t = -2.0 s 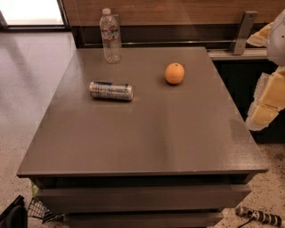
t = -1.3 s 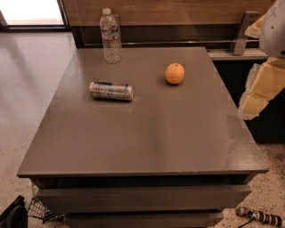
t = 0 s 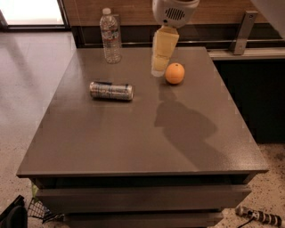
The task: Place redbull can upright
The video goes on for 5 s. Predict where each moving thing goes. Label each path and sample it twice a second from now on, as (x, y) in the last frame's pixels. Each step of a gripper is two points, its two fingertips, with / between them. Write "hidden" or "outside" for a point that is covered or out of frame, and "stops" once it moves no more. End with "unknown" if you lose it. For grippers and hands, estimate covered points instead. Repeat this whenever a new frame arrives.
robot gripper: (157, 74)/(163, 16) (137, 75)/(142, 19) (125, 75)/(129, 21) (115, 79)/(121, 26) (103, 92)/(110, 41) (99, 101)/(107, 50) (100, 107)/(107, 57) (103, 109)/(109, 65) (109, 106)/(113, 77) (112, 98)/(113, 84) (111, 97)/(113, 84)

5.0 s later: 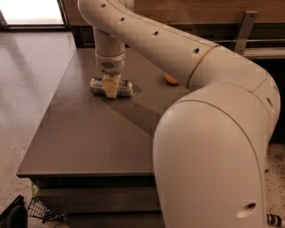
silver Red Bull can: (111, 87) (111, 87) (111, 87) (121, 76) (130, 65) (120, 65) (110, 64) (103, 69) (102, 73) (100, 74) (99, 75)
robot gripper: (111, 97)/(113, 84) (111, 97)/(113, 84) (110, 97)/(113, 84) (119, 87)/(120, 73) (127, 77)/(128, 62) (115, 76)/(118, 61) (103, 75)/(108, 59) (95, 78)/(101, 63) (93, 81)/(99, 67) (92, 82)/(98, 68) (91, 83)/(97, 70)

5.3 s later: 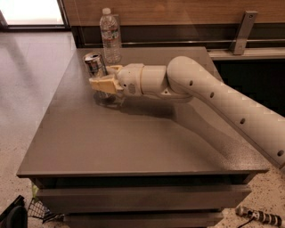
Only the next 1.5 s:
silver Red Bull can: (98, 76) (101, 79) (102, 81) (100, 82)
robot gripper: (90, 83)/(96, 70) (93, 86)/(98, 73) (94, 87)/(99, 75) (91, 90)/(97, 74)

